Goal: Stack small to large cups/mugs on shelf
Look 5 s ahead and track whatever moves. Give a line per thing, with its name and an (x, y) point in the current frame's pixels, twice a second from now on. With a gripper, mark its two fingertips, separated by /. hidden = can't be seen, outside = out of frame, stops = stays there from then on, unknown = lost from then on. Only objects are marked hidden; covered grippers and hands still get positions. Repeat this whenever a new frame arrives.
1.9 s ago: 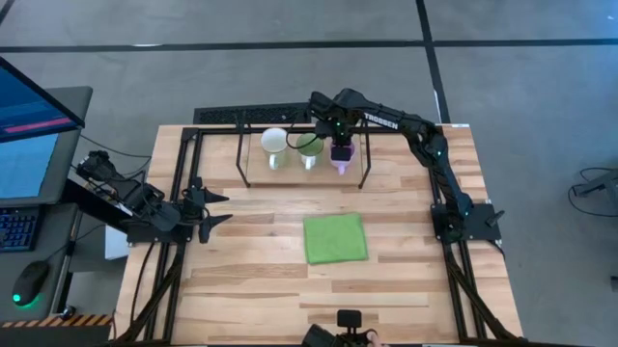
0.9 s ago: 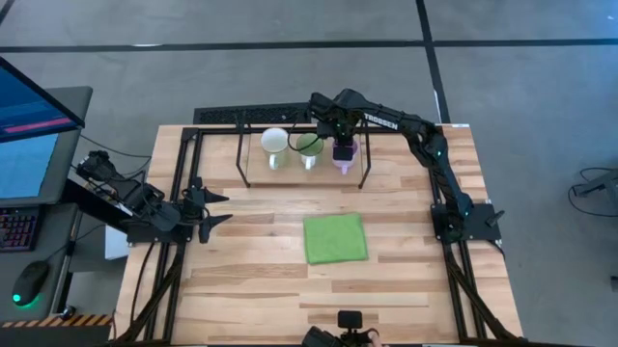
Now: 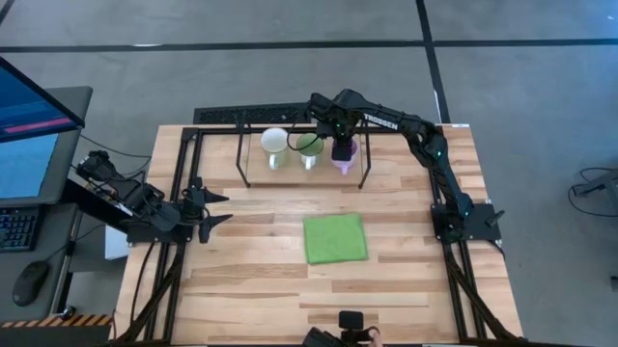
robot's left gripper: (230, 199)/(233, 215) (230, 199)/(233, 215) (230, 199)/(233, 215) (230, 199)/(233, 214) (228, 189)/(233, 204) (230, 185)/(235, 202) (223, 172)/(231, 188) (210, 156)/(222, 168) (182, 141)/(199, 145) (209, 142)/(224, 149) (197, 136)/(212, 140)
robot's right gripper: (343, 145)/(344, 138) (347, 148)/(348, 139) (346, 147)/(347, 137) (341, 133)/(343, 123) (343, 121)/(345, 110) (359, 122)/(361, 110) (374, 137)/(376, 125) (381, 140)/(385, 130) (386, 146)/(390, 136) stops

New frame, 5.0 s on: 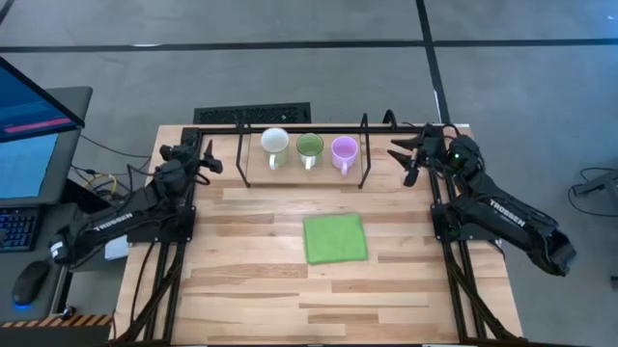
robot's left gripper: (197, 136)/(212, 140) (194, 135)/(209, 139) (187, 140)/(202, 143) (189, 143)/(204, 146) (189, 144)/(203, 147) (189, 145)/(204, 147) (196, 140)/(210, 145) (210, 143)/(223, 153) stops
robot's right gripper: (388, 149)/(391, 140) (395, 154)/(399, 146) (400, 162)/(404, 153) (400, 161)/(404, 152) (401, 154)/(407, 147) stops

